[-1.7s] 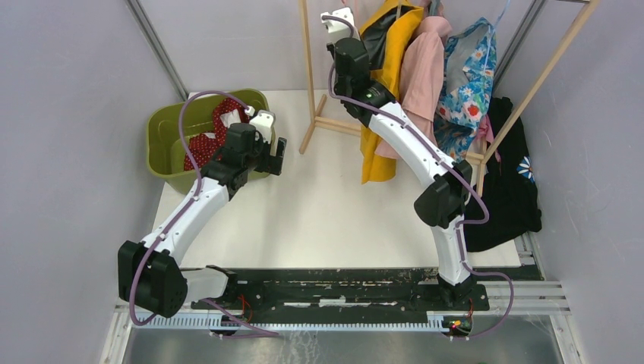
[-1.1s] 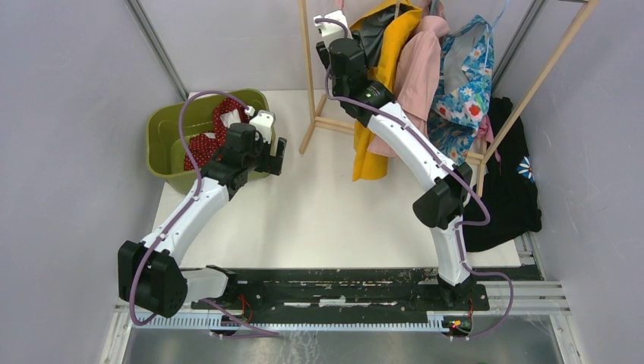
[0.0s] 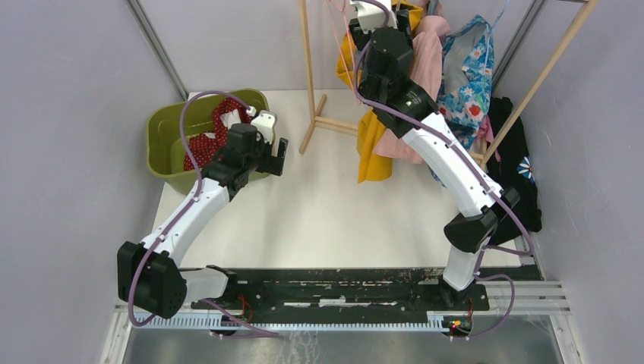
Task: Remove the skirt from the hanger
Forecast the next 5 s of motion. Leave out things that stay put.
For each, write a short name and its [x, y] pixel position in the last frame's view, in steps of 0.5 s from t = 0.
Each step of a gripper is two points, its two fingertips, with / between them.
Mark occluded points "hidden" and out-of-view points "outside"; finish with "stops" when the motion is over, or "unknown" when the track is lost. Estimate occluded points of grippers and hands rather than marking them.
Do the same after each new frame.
yellow skirt with grey lining: [377, 84] [381, 81] [383, 76] [383, 72] [385, 70] [387, 68] [386, 69] [375, 79] [376, 69] [375, 62] [377, 62]
wooden hanger: [384, 24] [384, 23] [385, 21] [387, 20] [387, 19] [388, 19] [387, 19] [381, 23] [382, 15] stops
pink wire hanger: [344, 38] [344, 40] [342, 40] [343, 40] [342, 36] [340, 33] [338, 32] [331, 40] [329, 40] [336, 40] [339, 38]
robot's right gripper: [379, 31]/[406, 27] [396, 37]/[421, 36] [402, 44]/[419, 44] [401, 44]/[403, 44] [404, 37]/[406, 37] [404, 33]/[406, 33] [403, 29]/[413, 26] [393, 31]/[420, 36] [387, 48]/[408, 56] [391, 55]/[393, 56] [396, 55]/[399, 55]

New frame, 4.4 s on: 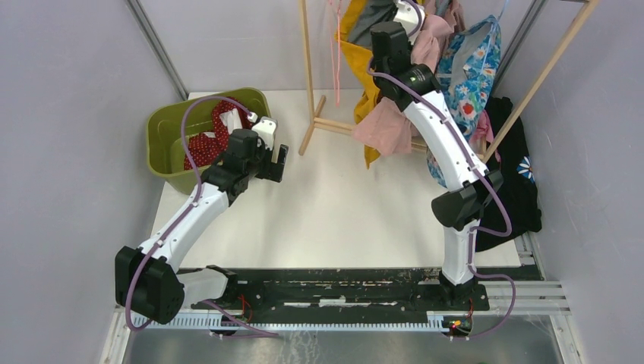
yellow skirt with grey lining: [374, 62] [377, 62] [379, 62] [382, 61] [385, 59] [389, 57] [390, 56] [387, 57] [389, 67] [387, 98] [400, 146]
wooden hanger: [380, 10] [380, 11] [379, 12] [378, 12] [379, 12] [380, 12] [380, 12] [378, 13] [378, 25] [380, 46] [392, 88]
pink wire hanger: [335, 40] [339, 39] [343, 37] [340, 34] [334, 31] [334, 29] [336, 26] [332, 20] [332, 29] [330, 41] [329, 44]
pink garment: [408, 84] [410, 84] [413, 84] [414, 84] [418, 83] [422, 82] [424, 80] [425, 82] [432, 82] stops
robot's right gripper: [390, 55]/[392, 56] [395, 56]/[398, 56] [392, 46]/[394, 45] [392, 35]/[395, 34] [395, 26]/[397, 24] [403, 14]/[405, 13] [404, 14]/[406, 12] [396, 17]/[398, 16] [403, 38]/[405, 37] [401, 71]/[403, 70] [428, 106]/[431, 105]

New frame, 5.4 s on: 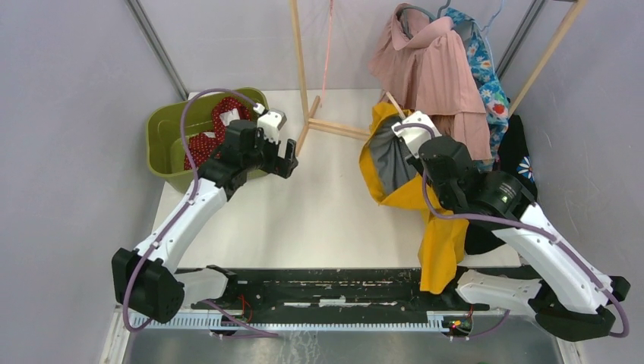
yellow skirt with grey lining: [417, 191] [399, 200] [387, 205] [387, 211] [391, 214] [392, 215] [390, 212] [387, 210] [378, 206] [330, 186] [317, 184]
wooden hanger: [406, 131] [382, 145] [362, 158] [355, 166] [357, 170] [359, 174] [357, 173] [354, 169] [350, 164] [334, 153] [322, 153]
pink garment: [437, 80] [425, 75] [419, 71] [407, 73] [405, 72] [415, 68] [414, 68] [414, 68] [412, 68] [403, 68] [404, 69]
blue floral garment: [479, 82] [473, 81] [466, 80] [456, 80] [456, 80] [462, 78] [462, 78] [463, 78] [462, 79] [459, 80] [456, 84]
robot's left gripper: [272, 151]/[297, 162] [311, 141]/[332, 160] [311, 143]/[334, 160] [319, 162]/[332, 191] [321, 162]/[330, 196] [309, 149]/[322, 181] [331, 147]/[339, 180] [350, 173]/[351, 185] [339, 173]/[340, 175] [305, 163]/[307, 165] [300, 168]/[301, 171]
robot's right gripper: [431, 155]/[433, 153] [406, 167]/[408, 165] [382, 174]/[384, 172] [378, 178]/[380, 176] [381, 181]/[383, 178] [385, 184]/[386, 182] [383, 183]/[385, 181] [380, 180]/[381, 177] [376, 168]/[385, 155] [367, 159]/[389, 134] [355, 144]/[377, 123]

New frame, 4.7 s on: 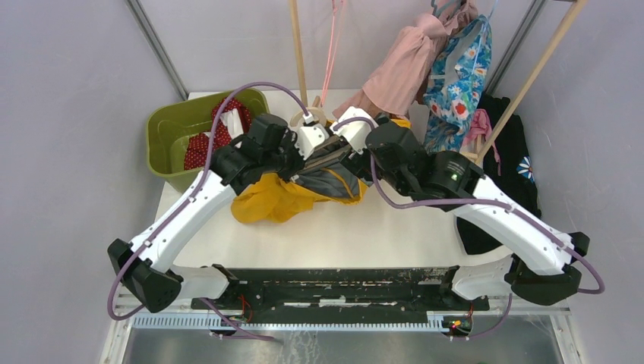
yellow skirt with grey lining: [314, 179] [320, 189] [320, 183] [313, 186] [315, 186] [320, 181] [324, 169] [315, 174] [306, 178] [309, 163] [305, 177]
wooden hanger: [326, 149] [318, 157] [322, 154] [317, 158] [319, 153] [323, 145] [324, 138] [320, 139] [315, 139] [309, 123] [318, 137]
pink garment: [399, 68] [407, 70] [411, 64] [412, 64] stops
blue floral garment: [457, 80] [456, 86] [459, 79] [458, 85] [460, 83] [462, 81] [463, 87] [465, 88] [465, 82] [469, 81] [470, 84]
robot's left gripper: [303, 163]/[304, 166] [296, 173]/[298, 175] [302, 170]/[303, 172] [292, 171]/[293, 174] [289, 158]/[290, 161] [293, 149]/[294, 152] [293, 143]/[294, 146] [283, 143]/[284, 146] [282, 154]/[284, 157] [281, 136]/[282, 139] [292, 151]/[293, 154]
robot's right gripper: [360, 161]/[382, 137] [365, 129]/[366, 129] [377, 109]/[377, 109] [363, 118]/[364, 117] [381, 152]/[383, 150] [395, 130]/[396, 129] [398, 117]/[407, 113] [397, 126]/[416, 118] [408, 131]/[425, 125] [420, 156]/[434, 149] [405, 140]/[418, 130]

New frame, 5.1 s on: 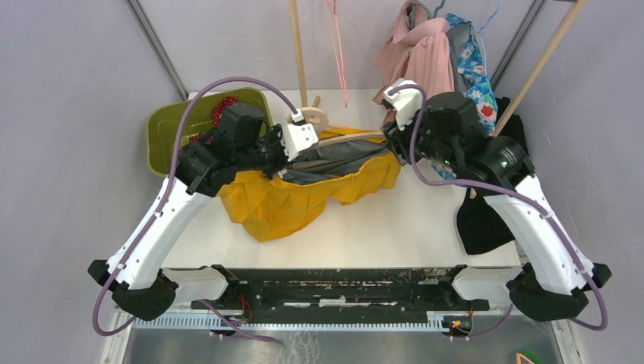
yellow skirt with grey lining: [304, 181] [312, 191] [316, 187] [318, 191] [317, 191] [318, 190] [324, 191] [337, 208] [352, 207] [355, 209] [343, 204]
wooden hanger: [320, 141] [328, 153] [328, 152] [327, 155] [324, 154] [325, 154] [329, 158] [336, 174] [346, 171] [350, 170] [344, 165]
robot's left gripper: [295, 156]/[296, 159] [304, 165]/[305, 168] [307, 162]/[308, 165] [304, 166]/[305, 168] [303, 165]/[304, 168] [304, 164]/[304, 167] [308, 166]/[308, 169] [311, 181]/[311, 184] [323, 172]/[323, 175] [323, 170]/[323, 173] [318, 168]/[318, 171]
robot's right gripper: [387, 144]/[399, 134] [365, 165]/[373, 151] [350, 176]/[356, 163] [343, 173]/[349, 160] [340, 177]/[345, 165] [353, 171]/[353, 171] [361, 177]/[369, 158] [355, 184]/[361, 167] [357, 193]/[362, 179] [355, 197]/[361, 182] [348, 190]/[353, 176]

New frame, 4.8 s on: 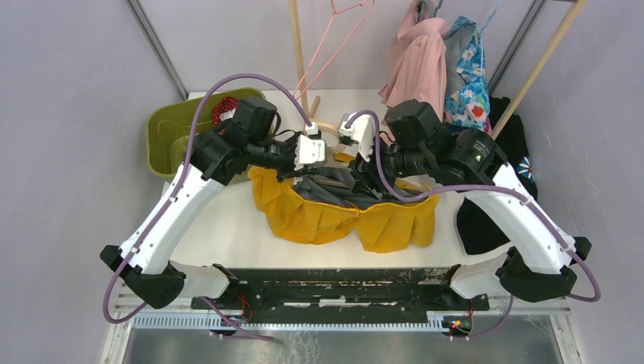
yellow skirt with grey lining: [344, 204] [339, 205] [354, 200] [355, 198] [345, 188] [340, 189] [346, 194] [352, 200] [354, 209] [367, 211] [368, 211]
wooden hanger: [346, 167] [339, 160] [344, 159] [343, 154] [337, 150] [335, 150] [340, 155] [344, 161] [341, 164] [349, 168] [354, 169]
robot's left gripper: [320, 168]/[319, 171] [314, 166]/[314, 169] [326, 154]/[326, 157] [327, 139]/[328, 143] [318, 97]/[333, 134] [293, 95]/[316, 131] [302, 99]/[319, 133] [340, 153]/[339, 161] [338, 161]/[336, 190] [330, 164]/[331, 181] [335, 162]/[334, 178]
robot's right gripper: [350, 191]/[356, 175] [348, 176]/[348, 175] [359, 168]/[360, 167] [357, 168]/[358, 168] [350, 166]/[350, 166] [344, 162]/[344, 161] [342, 162]/[342, 161] [359, 172]/[359, 171] [355, 172]/[356, 171] [364, 178]/[364, 177] [367, 174]/[367, 173]

